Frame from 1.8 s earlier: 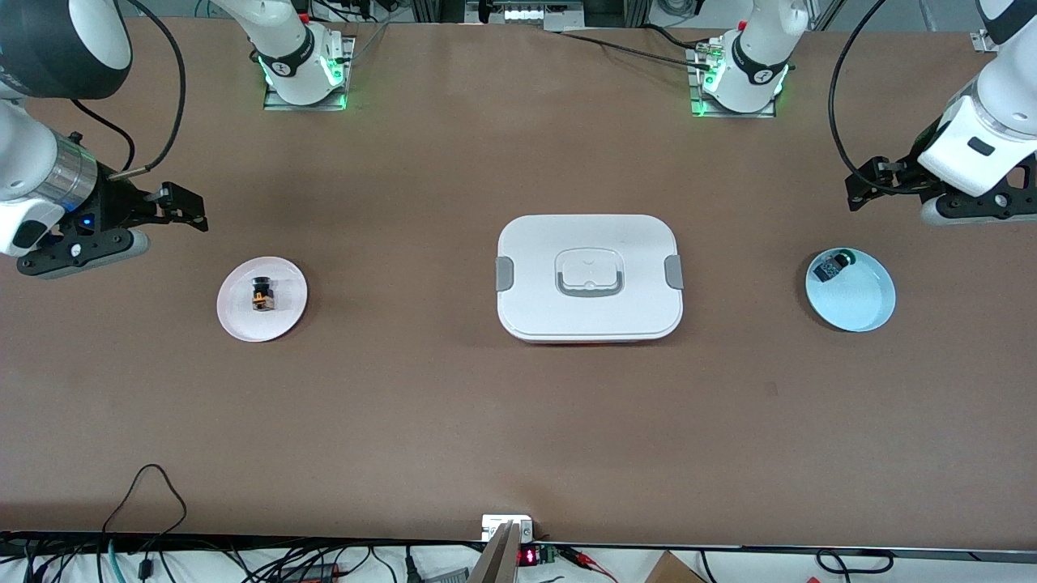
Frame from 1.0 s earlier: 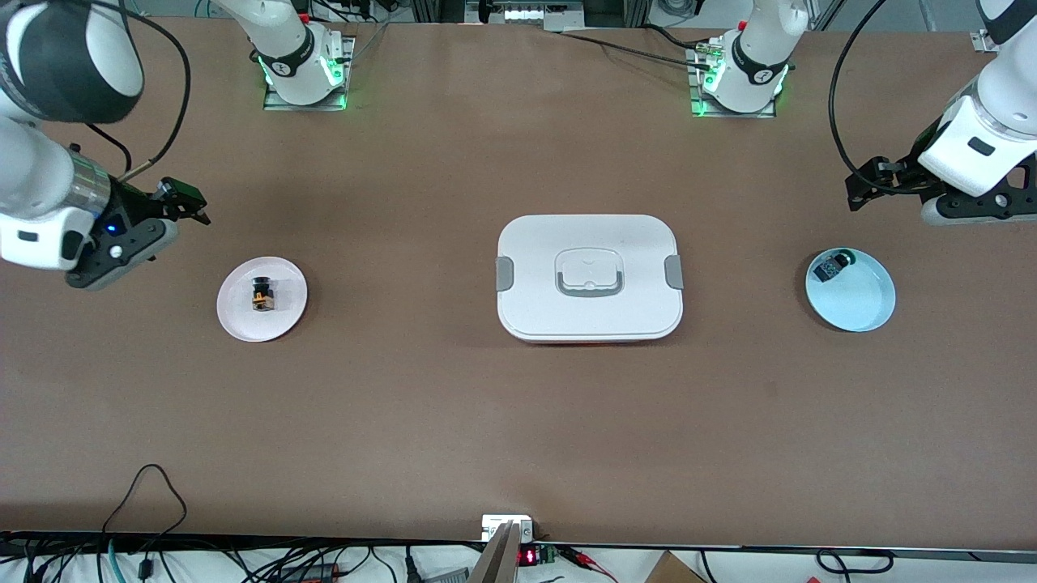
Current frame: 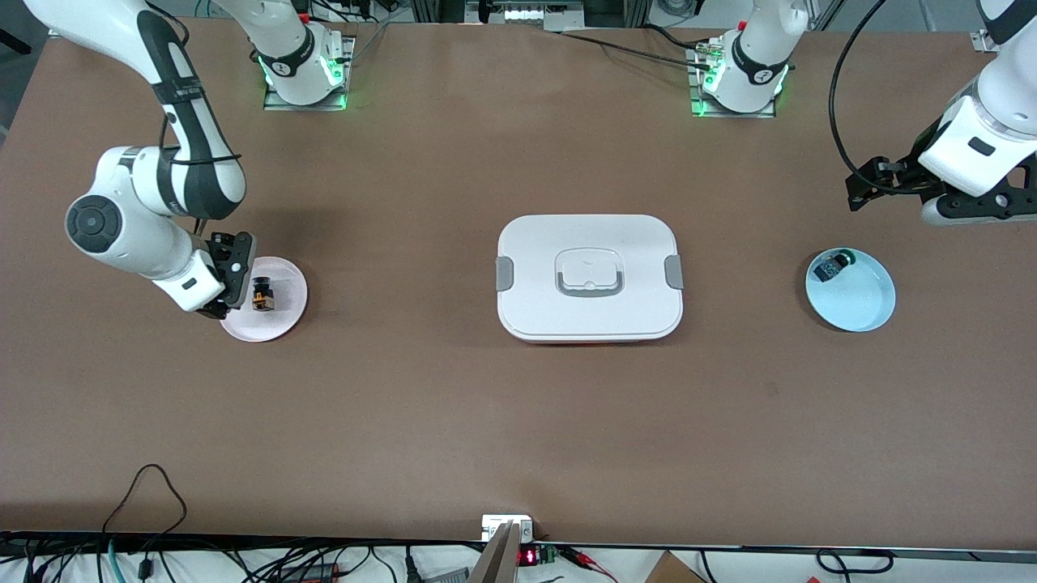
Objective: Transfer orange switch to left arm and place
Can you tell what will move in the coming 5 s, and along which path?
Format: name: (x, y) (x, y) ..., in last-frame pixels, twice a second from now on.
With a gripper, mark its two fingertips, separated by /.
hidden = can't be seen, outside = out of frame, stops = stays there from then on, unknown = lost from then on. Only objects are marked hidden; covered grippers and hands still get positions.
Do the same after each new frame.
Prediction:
orange and black switch: (262, 293) (262, 293) (262, 293) (262, 293) (262, 293) (262, 293) (304, 287) (384, 272) (454, 254) (518, 238) (554, 236)
robot's left gripper: (852, 205)/(918, 201) (853, 205)/(918, 201) (853, 205)/(918, 201) (853, 205)/(918, 201) (853, 205)/(918, 201) (853, 205)/(918, 201) (853, 205)/(918, 201) (852, 205)/(918, 201) (824, 190)/(883, 190) (763, 173)/(807, 179) (725, 180)/(750, 185)
robot's right gripper: (233, 306)/(244, 263) (246, 312)/(253, 271) (247, 313)/(253, 273) (254, 313)/(260, 274) (258, 314)/(263, 277) (259, 312)/(263, 281) (295, 308)/(298, 276) (383, 291)/(387, 254) (455, 277)/(460, 235) (520, 257)/(527, 209) (571, 247)/(580, 197)

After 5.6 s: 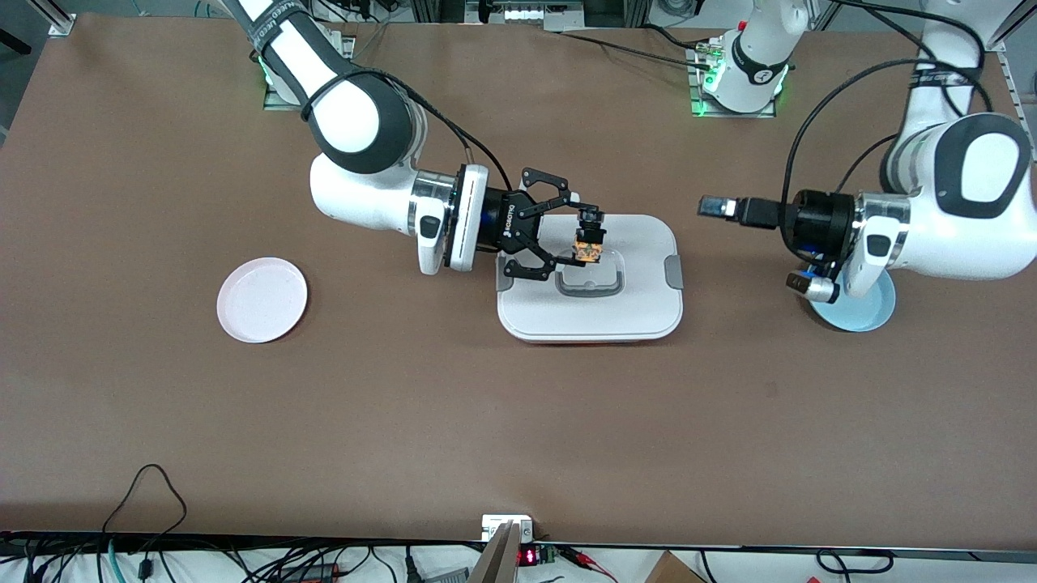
orange and black switch: (590, 238) (588, 240) (585, 243) (584, 244) (584, 244) (584, 245) (586, 246) (643, 251) (687, 254) hidden hidden
robot's left gripper: (701, 204)/(699, 206) (647, 242)/(639, 237) (606, 256)/(595, 246) (598, 261)/(587, 252) (575, 247)/(570, 242) (575, 248)/(571, 244) (578, 249)/(574, 246) (616, 243)/(619, 245) (700, 247)/(710, 253) (779, 252)/(792, 262) (844, 274)/(855, 288)
robot's right gripper: (586, 261)/(597, 212) (584, 263)/(595, 215) (581, 267)/(593, 218) (581, 267)/(593, 218) (581, 267)/(593, 218) (581, 268)/(593, 218) (552, 287)/(566, 220) (380, 293)/(373, 225) (254, 266)/(243, 202) (160, 228)/(175, 171) (115, 205)/(166, 169)

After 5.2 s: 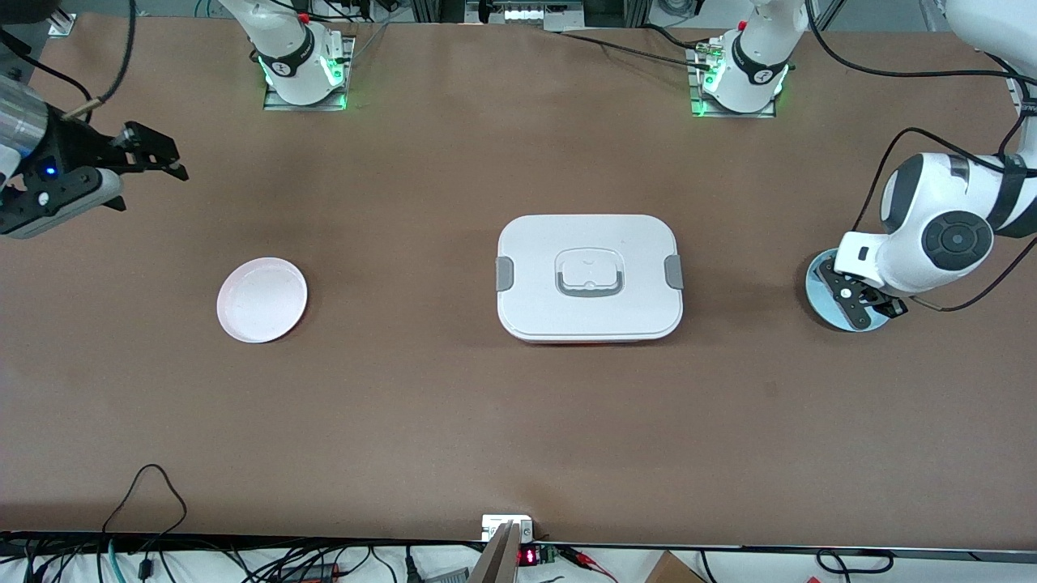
robot's left gripper: (853, 280)/(862, 295) (859, 284)/(865, 298) (850, 287)/(857, 302) (858, 274)/(874, 313) (897, 242)/(916, 288) (890, 204)/(930, 245) (869, 207)/(929, 234) (846, 213)/(911, 224) (858, 230)/(921, 226) (842, 221)/(906, 218) (855, 223)/(918, 218)
robot's right gripper: (125, 204)/(182, 176) (169, 234)/(224, 214) (170, 240)/(225, 221) (122, 207)/(185, 186) (113, 209)/(177, 189) (112, 222)/(176, 202) (125, 220)/(189, 199) stops

